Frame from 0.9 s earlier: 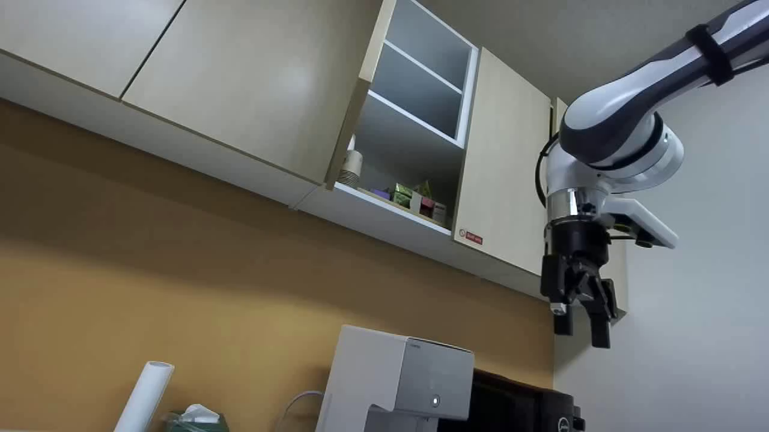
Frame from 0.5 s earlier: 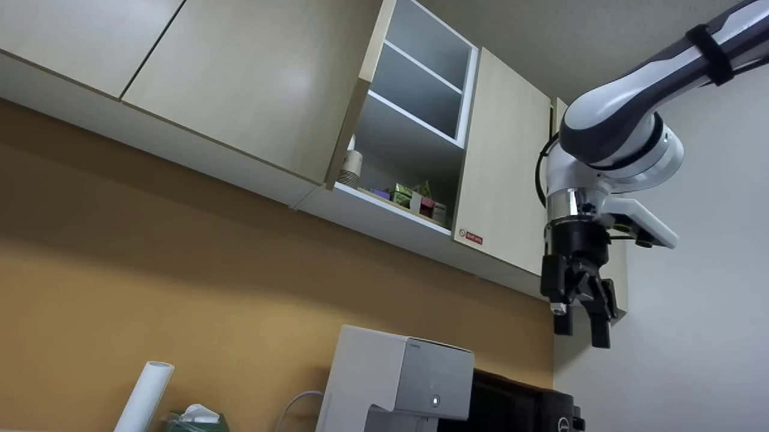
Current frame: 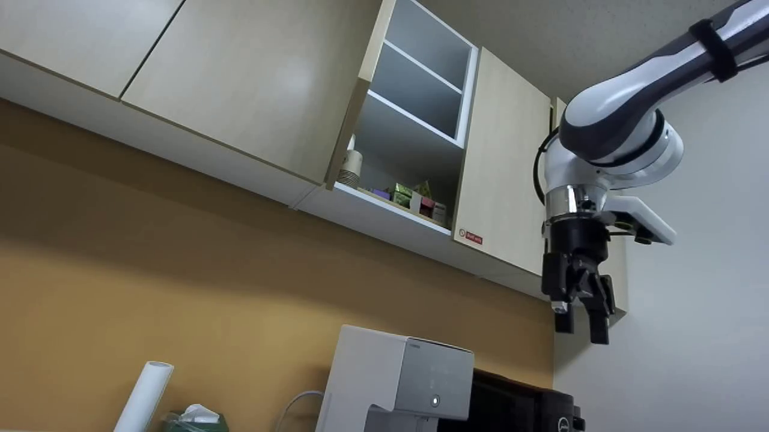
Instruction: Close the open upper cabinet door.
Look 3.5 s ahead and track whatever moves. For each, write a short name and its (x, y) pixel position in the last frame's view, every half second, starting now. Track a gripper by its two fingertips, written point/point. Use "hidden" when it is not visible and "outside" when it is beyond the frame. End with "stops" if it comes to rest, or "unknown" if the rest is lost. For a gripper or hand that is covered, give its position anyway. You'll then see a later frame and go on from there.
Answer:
gripper: (594, 341)/(564, 332) (570, 268)/(544, 258) (565, 206)/(537, 187) (527, 179)/(498, 153) (482, 147)/(443, 115) (451, 121)/(404, 88) (401, 68)/(348, 27) (396, 65)/(352, 39)

